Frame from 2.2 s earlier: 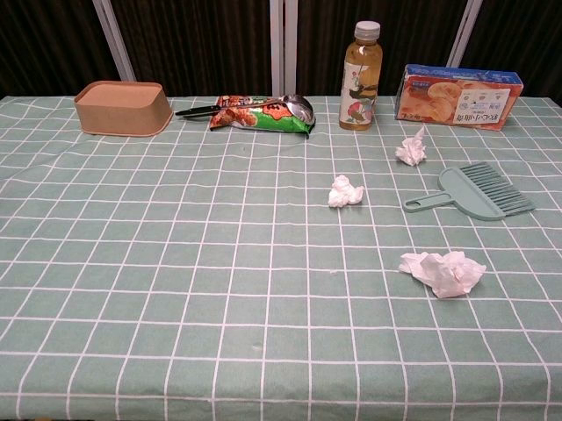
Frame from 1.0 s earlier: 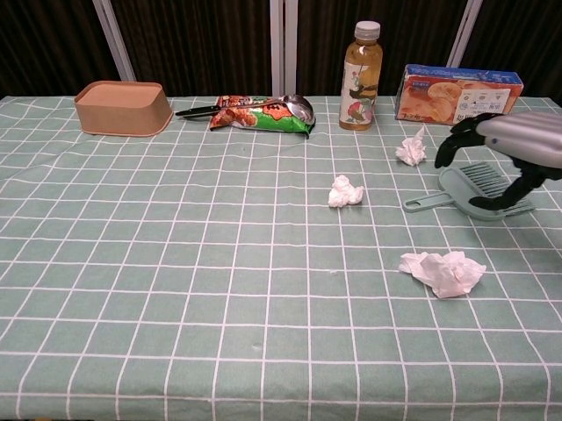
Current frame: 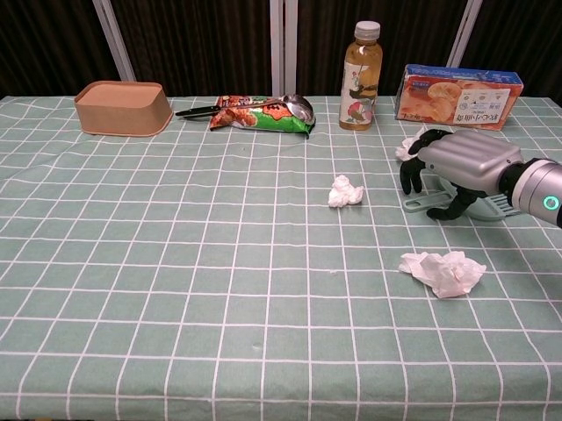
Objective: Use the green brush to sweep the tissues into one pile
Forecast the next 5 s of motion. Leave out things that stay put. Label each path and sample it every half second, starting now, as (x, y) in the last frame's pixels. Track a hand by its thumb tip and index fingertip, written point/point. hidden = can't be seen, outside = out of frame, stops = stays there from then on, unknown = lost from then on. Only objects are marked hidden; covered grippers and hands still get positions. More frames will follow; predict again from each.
green hand brush: (475, 193) (479, 186) (469, 152) (434, 137) (394, 149) (378, 153) (375, 138) (366, 135) (364, 140) (361, 138) (345, 141)
small pointed crumpled tissue: (411, 149) (411, 149) (411, 149) hidden hidden (385, 165) (373, 160) (374, 159) (365, 175) (358, 178) (363, 173)
small round crumpled tissue: (345, 192) (345, 192) (345, 192) (345, 192) (345, 192) (345, 192) (345, 192) (345, 192) (337, 199) (328, 207) (328, 208)
five-fingered robot hand: (429, 212)/(407, 192) (431, 201)/(415, 185) (424, 155)/(411, 139) (393, 133)/(381, 118) (354, 140)/(344, 126) (352, 128)/(341, 112) (356, 106)/(345, 86) (339, 100)/(332, 87) (342, 95)/(333, 78) (344, 85)/(336, 66) (327, 91)/(319, 71)

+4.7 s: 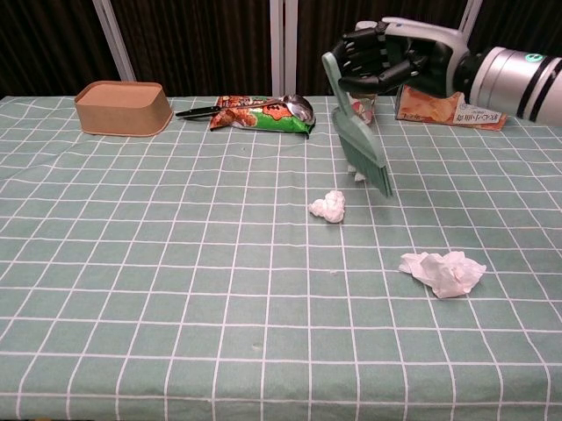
green hand brush: (359, 135) (343, 143) (353, 144) (348, 163) (419, 170) (515, 285) (490, 251) (466, 231) (424, 223) (359, 194) (338, 171)
small pointed crumpled tissue: (361, 169) (361, 174) (351, 177) (313, 188) (304, 190) (304, 190) (304, 190) (304, 190) (304, 190) (302, 185) (302, 184)
small round crumpled tissue: (328, 207) (328, 208) (328, 208) (326, 213) (325, 214) (325, 214) (325, 214) (325, 214) (325, 214) (311, 210) (300, 208)
large crumpled tissue: (444, 273) (444, 273) (444, 273) (444, 273) (444, 273) (438, 268) (436, 254) (437, 260) (411, 259) (357, 240) (334, 234)
five-fingered robot hand: (341, 83)/(334, 64) (324, 94)/(316, 75) (332, 97)/(326, 81) (332, 109)/(323, 87) (429, 102)/(411, 71) (541, 231)/(513, 201) (484, 213)/(462, 195) (457, 194)/(441, 173) (403, 186)/(396, 166) (329, 156)/(325, 139) (307, 133)/(303, 116)

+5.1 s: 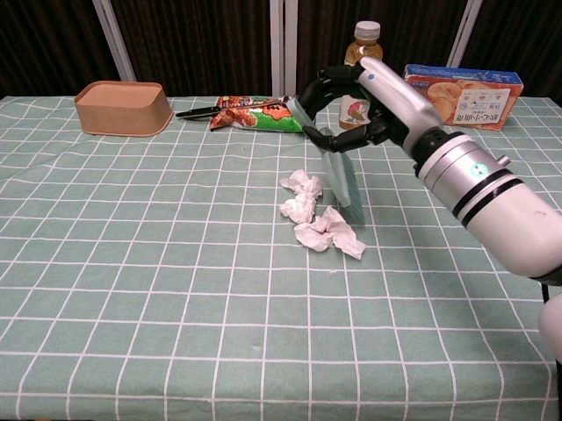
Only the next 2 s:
green hand brush: (335, 167) (455, 184) (499, 213) (493, 225) (493, 225)
five-fingered robot hand: (305, 129)/(301, 112) (415, 160)/(409, 144) (473, 189)/(456, 168) (496, 190)/(465, 159) outside

